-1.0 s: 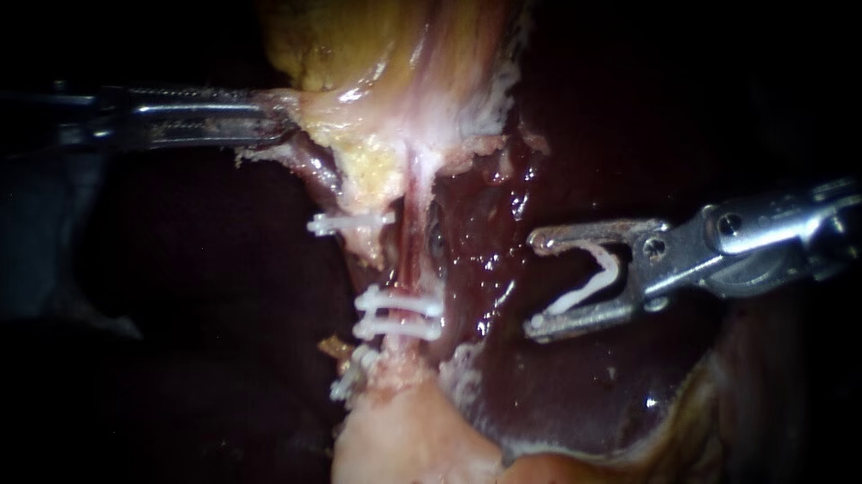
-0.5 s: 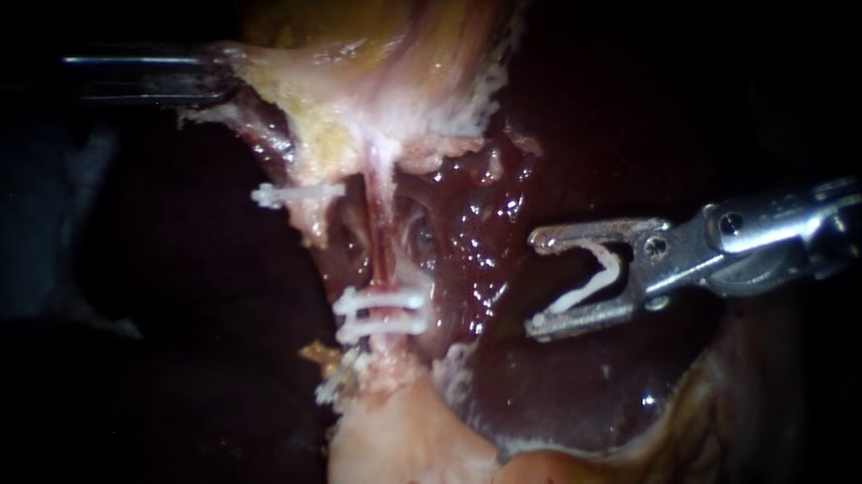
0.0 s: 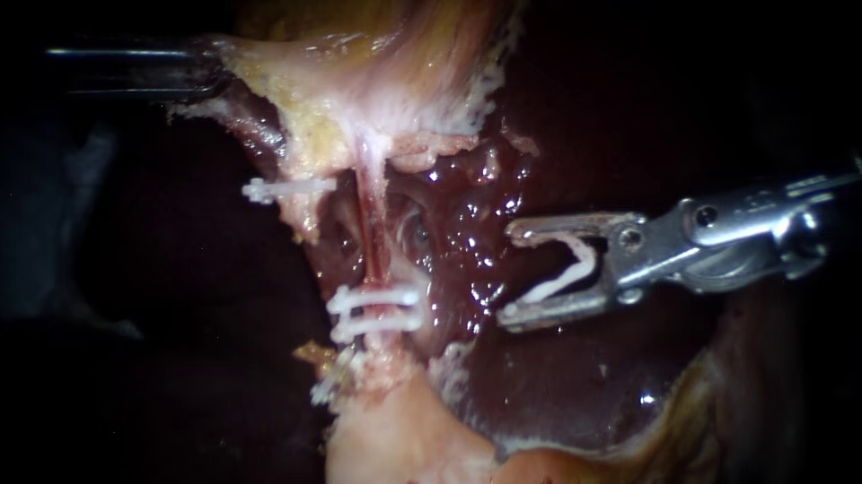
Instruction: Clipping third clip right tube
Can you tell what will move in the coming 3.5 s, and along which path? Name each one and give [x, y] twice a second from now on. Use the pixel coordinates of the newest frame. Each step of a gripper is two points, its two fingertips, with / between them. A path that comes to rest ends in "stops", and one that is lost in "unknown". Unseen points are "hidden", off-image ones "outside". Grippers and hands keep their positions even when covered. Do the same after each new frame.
white surgical clip: [563, 265] [458, 239] [423, 240] [389, 240] [361, 239] [362, 234] [363, 228] [364, 225]
right gripper: [509, 230]/[498, 319] [415, 210]/[396, 289] [377, 212]/[359, 288] [340, 214]/[322, 287] [309, 216]/[293, 284] [306, 219]/[294, 270] [303, 223]/[295, 256] [302, 225]/[296, 247]

